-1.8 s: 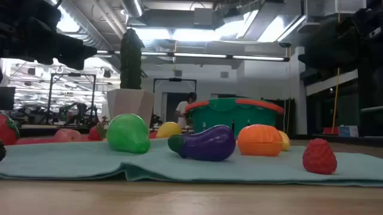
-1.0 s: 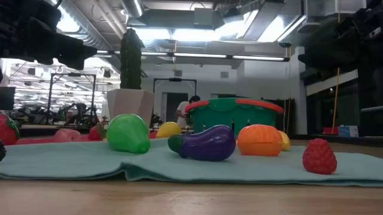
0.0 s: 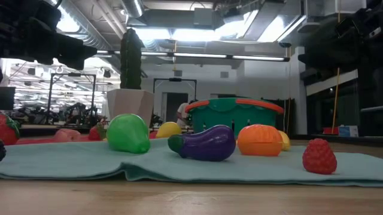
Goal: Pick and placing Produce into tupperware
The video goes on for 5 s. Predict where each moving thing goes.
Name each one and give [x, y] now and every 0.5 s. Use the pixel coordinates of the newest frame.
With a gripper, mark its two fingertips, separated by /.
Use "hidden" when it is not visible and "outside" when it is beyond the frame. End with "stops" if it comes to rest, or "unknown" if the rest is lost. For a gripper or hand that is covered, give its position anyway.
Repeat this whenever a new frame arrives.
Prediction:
robot's left gripper: [95, 52]/[82, 46] [95, 52]/[82, 46] [95, 52]/[82, 46] [95, 51]/[82, 44] [96, 50]/[83, 43] [101, 39]/[91, 31] [112, 41]/[103, 32] [127, 48]/[118, 40] [124, 47]/[114, 38] [122, 49]/[111, 40] [117, 61]/[105, 54]
robot's right gripper: [306, 51]/[298, 58] [306, 51]/[298, 58] [306, 51]/[298, 58] [306, 51]/[298, 58] [306, 51]/[298, 58] [307, 39]/[299, 48] [295, 32]/[287, 41] [291, 20]/[281, 32] [278, 32]/[271, 44] [270, 37]/[264, 48] [256, 75]/[255, 82]

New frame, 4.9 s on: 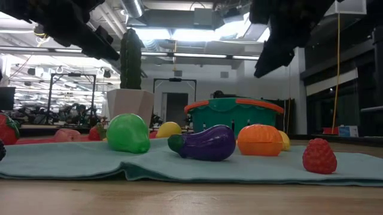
yellow toy corn: [263, 140] [263, 140] [263, 140] [263, 140] [266, 140] [270, 140] [271, 135] [265, 102] [263, 77] [265, 67] [267, 58]
robot's left gripper: [118, 59]/[106, 51] [116, 62]/[104, 57] [115, 64]/[102, 59] [115, 64]/[102, 59] [115, 64]/[102, 59] [115, 64]/[102, 59] [115, 64]/[102, 59] [115, 64]/[102, 59] [117, 65]/[106, 60] [126, 61]/[117, 55] [123, 56]/[113, 48]
robot's right gripper: [258, 70]/[256, 78] [254, 78]/[256, 90] [260, 112]/[264, 116] [258, 142]/[263, 140] [257, 148]/[262, 145] [261, 147]/[263, 146] [265, 148]/[268, 147] [254, 104]/[257, 108] [255, 82]/[257, 85] [257, 59]/[254, 65] [271, 44]/[264, 52]

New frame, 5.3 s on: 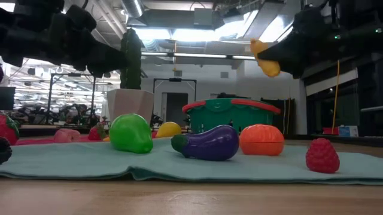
yellow toy corn: [265, 58] [253, 63] [236, 79] [230, 94] hidden hidden hidden hidden hidden hidden hidden
robot's left gripper: [131, 64]/[127, 58] [131, 66]/[127, 61] [130, 68]/[127, 62] [130, 69]/[126, 64] [130, 71]/[126, 66] [129, 74]/[125, 69] [129, 75]/[125, 71] [129, 75]/[125, 71] [129, 74]/[125, 70] [124, 64]/[118, 58] [115, 65]/[111, 62]
robot's right gripper: [257, 57]/[257, 62] [245, 64]/[247, 67] [231, 83]/[232, 83] [220, 97]/[220, 96] [221, 110]/[221, 109] [222, 120]/[221, 119] [221, 122]/[220, 121] [221, 113]/[222, 111] [223, 95]/[223, 95] [243, 77]/[243, 79] [260, 66]/[258, 69]

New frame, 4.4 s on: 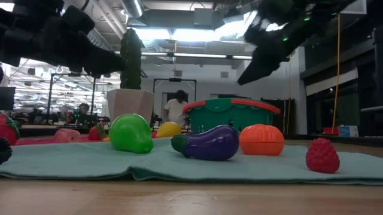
robot's left gripper: [127, 66]/[121, 60] [117, 67]/[113, 64] [113, 72]/[112, 69] [113, 77]/[113, 74] [115, 80]/[115, 77] [117, 83]/[116, 78] [127, 90]/[130, 89] [132, 94]/[139, 91] [126, 114]/[134, 112] [121, 131]/[129, 130] [125, 132]/[133, 130]
robot's right gripper: [239, 82]/[239, 83] [258, 66]/[257, 69] [260, 66]/[259, 69] [260, 66]/[259, 69] [260, 66]/[259, 69] [261, 68]/[259, 71] [261, 69]/[260, 72] [263, 72]/[261, 75] stops

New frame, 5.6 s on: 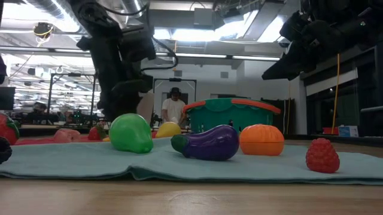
tan toy potato: hidden hidden hidden hidden [138, 111] [134, 88] [128, 71] [129, 54] [135, 48] [149, 56] [170, 64]
robot's left gripper: [124, 137]/[132, 136] [125, 139]/[131, 139] [125, 139]/[130, 139] [126, 138]/[130, 138] [136, 123]/[138, 122] [138, 92]/[139, 89] [133, 76]/[132, 70] [138, 57]/[133, 50] [143, 53]/[139, 47] [152, 63]/[149, 57] [181, 74]/[181, 70]
robot's right gripper: [264, 75]/[262, 78] [264, 76]/[262, 78] [264, 76]/[262, 78] [264, 76]/[262, 78] [264, 76]/[262, 78] [264, 76]/[262, 78] [256, 81]/[255, 83] [245, 61]/[242, 64] [245, 57]/[242, 60] [241, 60]/[240, 63] [240, 67]/[241, 69]

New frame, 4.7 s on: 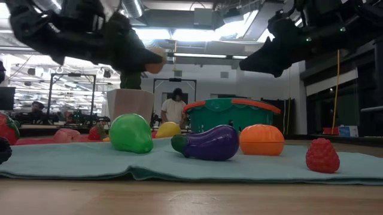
tan toy potato: [155, 60] [179, 66] [203, 72] [217, 83] [223, 97] hidden hidden hidden hidden hidden hidden
robot's left gripper: [163, 66]/[163, 61] [191, 69]/[191, 65] [211, 78]/[213, 75] [221, 89]/[223, 88] [224, 103]/[227, 104] [223, 102]/[226, 104] [225, 100]/[228, 101] [225, 84]/[227, 83] [189, 55]/[188, 51] [144, 54]/[140, 50] [131, 64]/[124, 59]
robot's right gripper: [239, 65]/[240, 68] [245, 64]/[246, 66] [264, 50]/[264, 53] [265, 55]/[265, 57] [265, 55]/[265, 58] [266, 56]/[265, 59] [266, 57]/[265, 59] [267, 62]/[266, 64] [268, 58]/[266, 61] [269, 55]/[267, 58] [263, 65]/[261, 68]

